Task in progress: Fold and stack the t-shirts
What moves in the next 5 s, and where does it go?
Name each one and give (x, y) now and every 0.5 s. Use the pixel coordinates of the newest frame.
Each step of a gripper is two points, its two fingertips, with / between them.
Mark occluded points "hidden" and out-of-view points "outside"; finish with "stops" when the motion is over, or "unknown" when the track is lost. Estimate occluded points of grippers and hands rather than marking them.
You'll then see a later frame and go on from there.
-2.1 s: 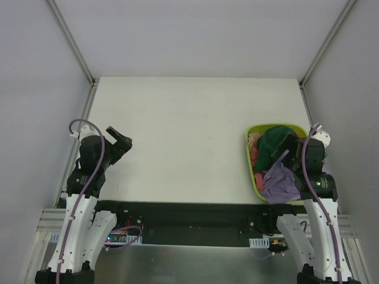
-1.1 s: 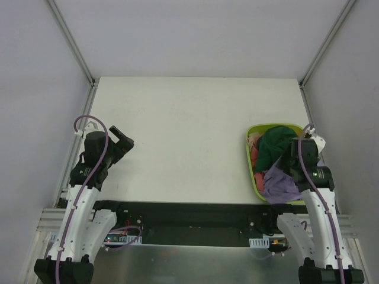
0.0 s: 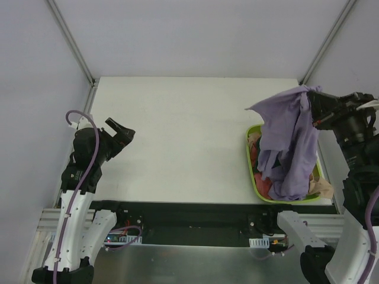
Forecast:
purple t-shirt: (288, 140) (246, 128) (200, 120) (163, 104) (184, 140) stops
robot's left gripper: (117, 144)/(133, 131) (121, 146)/(136, 132) (124, 151)/(139, 137) (120, 151)/(135, 137) (122, 160)/(137, 145) (145, 135)/(157, 125) (167, 133)/(169, 131) (164, 136)/(164, 136) (160, 135)/(162, 133) (167, 138)/(176, 134) (170, 137)/(170, 137)
robot's right gripper: (312, 90)/(312, 90) (240, 51)/(240, 51) (172, 35)/(172, 35) (192, 61)/(192, 61) (215, 135)/(234, 128) (192, 144)/(208, 136) (187, 141)/(204, 136) (176, 139)/(192, 131) (181, 139)/(186, 136) (193, 141)/(193, 141) (207, 149)/(207, 149)

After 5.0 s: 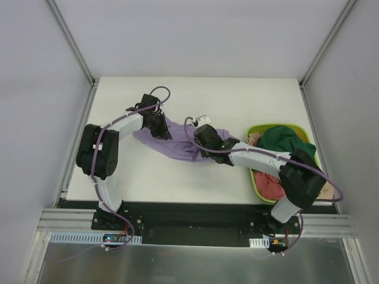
purple t-shirt: (181, 140) (182, 145) (177, 150) (177, 151) (176, 150) (167, 149) (151, 152) (140, 153) (169, 139) (194, 123) (194, 124)
robot's left gripper: (171, 137)/(171, 137) (139, 130)/(139, 130) (129, 130)/(129, 130) (131, 134)/(131, 134) (130, 133)/(130, 133) (109, 103)/(109, 103) (24, 106)/(24, 106) (19, 98)/(20, 98) (119, 86)/(135, 78) (132, 119)/(150, 110) (154, 148)/(171, 141)
robot's right gripper: (205, 148)/(205, 148) (229, 171)/(229, 171) (218, 172)/(232, 169) (209, 155)/(226, 153) (211, 151)/(213, 150) (214, 116)/(214, 116) (244, 92)/(244, 92) (252, 84)/(252, 84) (223, 91)/(231, 93) (210, 106)/(226, 109) (210, 139)/(227, 140)

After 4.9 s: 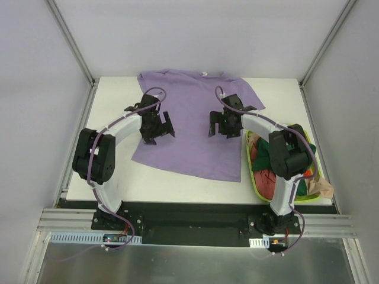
purple t-shirt: (194, 123) (189, 127) (181, 132) (180, 133) (174, 136) (160, 152) (160, 153) (165, 145) (172, 128) stops
robot's left gripper: (156, 142)/(173, 135) (130, 153)/(145, 140) (109, 146)/(122, 130) (148, 159)/(164, 148) (141, 159)/(154, 145) (112, 145)/(122, 129) (123, 154)/(137, 140) (126, 144)/(141, 132) (137, 119)/(150, 107) (105, 145)/(118, 128) (109, 175)/(118, 162)
robot's right gripper: (210, 135)/(227, 136) (187, 168)/(204, 165) (135, 189)/(147, 177) (205, 116)/(222, 114) (202, 135)/(219, 134) (159, 188)/(174, 180) (191, 148)/(209, 145) (200, 144)/(217, 144) (211, 128)/(228, 130) (186, 156)/(201, 144) (180, 194)/(188, 180)

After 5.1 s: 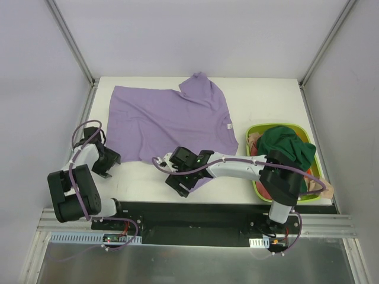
purple t-shirt: (172, 128) (173, 129) (176, 134) (176, 135) (176, 136) (174, 140) (171, 147) (173, 148) (173, 148) (176, 145) (177, 141)
robot's left gripper: (110, 175)/(118, 164) (111, 166)/(111, 165) (102, 170)/(102, 170) (109, 155)/(111, 151) (122, 151)/(132, 138) (112, 161)/(121, 144) (107, 156)/(117, 139) (124, 118)/(137, 104) (127, 127)/(140, 114) stops
robot's right gripper: (181, 195)/(189, 181) (192, 191)/(193, 188) (214, 203)/(214, 203) (209, 192)/(223, 178) (197, 165)/(214, 161) (199, 178)/(215, 176) (201, 150)/(219, 148) (208, 93)/(223, 95) (207, 100)/(221, 104) (217, 95)/(231, 101) (216, 87)/(228, 95)

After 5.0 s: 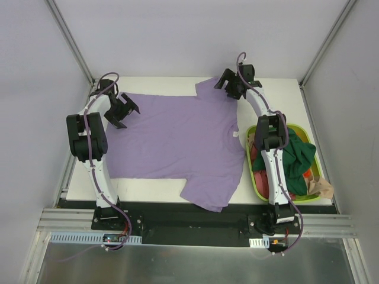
purple t-shirt: (177, 141) (177, 141) (177, 141) (177, 141) (177, 141) (177, 141) (177, 141) (177, 141) (176, 142) (176, 135) (175, 131)
robot's left gripper: (126, 126)/(139, 113) (104, 133)/(117, 116) (106, 182)/(113, 167) (112, 181)/(113, 177) (113, 174)/(113, 173) (111, 172)/(112, 171) (111, 172)/(112, 171) (105, 174)/(105, 173) (105, 170)/(105, 169) (110, 141)/(110, 141) (117, 135)/(118, 135)
robot's right gripper: (216, 87)/(228, 95) (224, 88)/(241, 91) (218, 149)/(236, 145) (215, 157)/(233, 152) (205, 195)/(218, 181) (211, 204)/(218, 196) (213, 201)/(214, 200) (213, 207)/(213, 207) (216, 186)/(216, 186) (221, 154)/(221, 154) (222, 139)/(222, 139)

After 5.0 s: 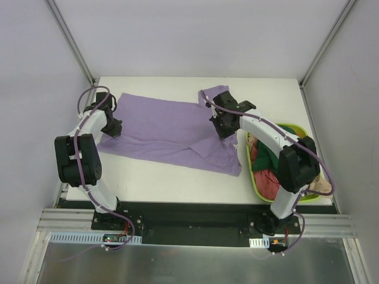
robot's left gripper: (117, 135)/(118, 134) (108, 135)/(119, 118) (120, 147)/(134, 133) (120, 151)/(135, 138) (119, 151)/(134, 138) (118, 152)/(134, 139) (119, 152)/(134, 139) (118, 152)/(134, 140) (118, 152)/(134, 140) (116, 152)/(133, 140) (120, 133)/(135, 120)
robot's right gripper: (222, 138)/(222, 138) (219, 123)/(237, 115) (199, 156)/(215, 152) (198, 157)/(207, 151) (204, 156)/(209, 153) (201, 155)/(206, 152) (204, 153)/(204, 153) (203, 139)/(203, 139) (202, 126)/(202, 126) (193, 126)/(206, 113) (198, 148)/(215, 140)

